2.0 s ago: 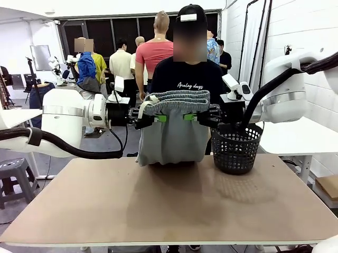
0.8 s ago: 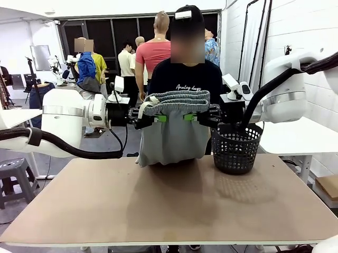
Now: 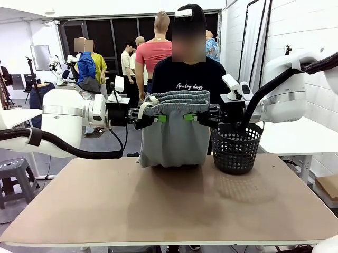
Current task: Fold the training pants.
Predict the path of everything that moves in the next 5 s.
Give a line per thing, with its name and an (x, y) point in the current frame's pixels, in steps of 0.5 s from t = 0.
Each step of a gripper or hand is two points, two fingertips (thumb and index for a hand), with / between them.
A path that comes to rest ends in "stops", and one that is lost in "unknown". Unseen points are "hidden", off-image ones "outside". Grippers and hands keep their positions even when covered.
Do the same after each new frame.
gray training pants: (175, 129) (175, 132) (175, 132) (175, 132) (175, 134) (175, 136) stops

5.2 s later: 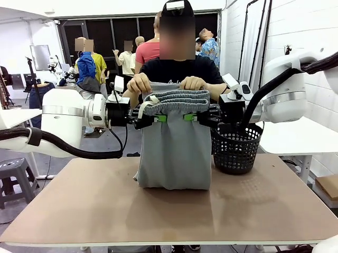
gray training pants: (175, 138) (176, 139) (176, 142) (176, 143) stops
hand on the left: (147, 89)/(152, 92) (146, 85)/(150, 90) (152, 87)/(154, 94) (164, 86)/(164, 96) (176, 86)/(174, 99) (182, 88)/(180, 101) (180, 92)/(180, 102) (179, 96)/(180, 103) stops
hand on the right: (184, 86)/(180, 89) (187, 86)/(186, 93) (188, 87)/(192, 100) (188, 86)/(190, 100) (188, 85)/(188, 100) (188, 84)/(186, 101) outside outside outside outside outside

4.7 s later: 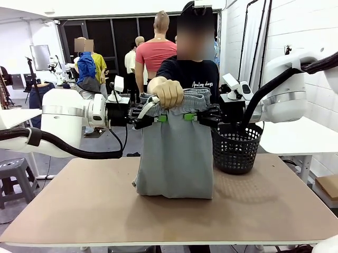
robot's left gripper: (167, 118)/(167, 117) (167, 118)/(167, 117) (167, 118)/(167, 117) (166, 121)/(166, 115) (163, 124)/(163, 112) (160, 126)/(160, 113) (153, 128)/(153, 115) (149, 129)/(148, 116) (145, 128)/(143, 115) (144, 129)/(143, 117) (141, 129)/(138, 117)
robot's right gripper: (183, 116)/(184, 117) (183, 116)/(184, 117) (183, 115)/(184, 117) (184, 110)/(188, 120) (187, 108)/(191, 121) (188, 110)/(193, 122) (197, 112)/(200, 124) (202, 116)/(204, 128) (208, 120)/(208, 131) (208, 118)/(208, 129) (205, 118)/(205, 128)

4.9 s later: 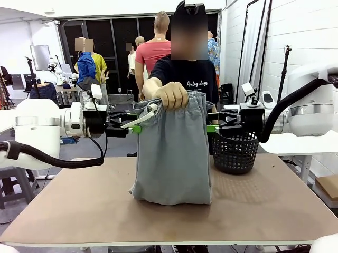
robot's left gripper: (141, 129)/(139, 117) (141, 131)/(139, 119) (142, 132)/(140, 120) (144, 133)/(142, 121) (145, 130)/(143, 118) (153, 135)/(154, 123) (151, 138)/(157, 126) (146, 140)/(154, 127) (160, 135)/(164, 122) (166, 135)/(168, 123) (173, 130)/(171, 120)
robot's right gripper: (206, 118)/(206, 128) (199, 122)/(200, 131) (198, 124)/(203, 132) (194, 124)/(198, 133) (190, 123)/(194, 133) (191, 121)/(193, 132) (190, 119)/(192, 129) (190, 117)/(193, 128) (186, 118)/(189, 129) (183, 119)/(187, 129) (183, 118)/(187, 128)

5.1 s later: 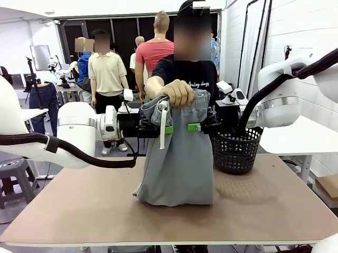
hand on the left: (188, 95)/(190, 105) (188, 95)/(190, 105) (187, 95)/(190, 105) (187, 95)/(190, 104) (187, 95)/(191, 103) (177, 99)/(182, 107) (162, 107)/(166, 114) outside outside outside outside
robot's left gripper: (174, 129)/(172, 120) (176, 126)/(175, 121) (175, 123)/(175, 122) stops
robot's right gripper: (183, 117)/(187, 127) (182, 118)/(184, 123) stops

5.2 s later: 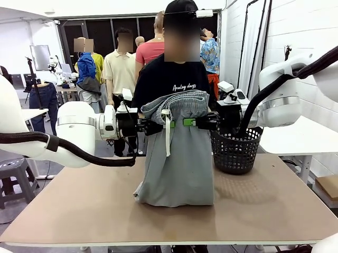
gray training pants: (177, 150) (177, 150) (175, 149) (173, 135) (172, 130) (172, 126) (171, 114) (172, 131) (173, 142) (173, 149) (174, 153)
black perforated basket: (236, 148) (236, 147) (241, 131) (255, 110) (262, 114) (270, 119) stops
hand on the left: outside outside (225, 129)/(232, 133) (256, 106)/(258, 112) (262, 106)/(269, 114) (268, 106)/(280, 116) (228, 147)/(234, 153) outside outside outside outside
hand on the right: outside outside outside outside outside (253, 104)/(259, 108) (228, 125)/(229, 129) outside outside outside outside
robot's left gripper: (175, 124)/(174, 123) (175, 124)/(174, 123) (171, 121)/(170, 120) (168, 100)/(168, 99) (169, 103)/(169, 102) (169, 90)/(168, 89) (168, 81)/(167, 81) (169, 104)/(168, 103) (169, 124)/(169, 123) (170, 140)/(169, 139) (170, 141)/(170, 141)
robot's right gripper: (182, 122)/(183, 122) (182, 122)/(183, 123) (179, 119)/(180, 120) (176, 100)/(176, 101) (177, 101)/(177, 102) (175, 88)/(175, 89) (173, 81)/(173, 82) (173, 105)/(174, 105) (178, 122)/(178, 122) (178, 137)/(178, 137) (179, 139)/(179, 139)

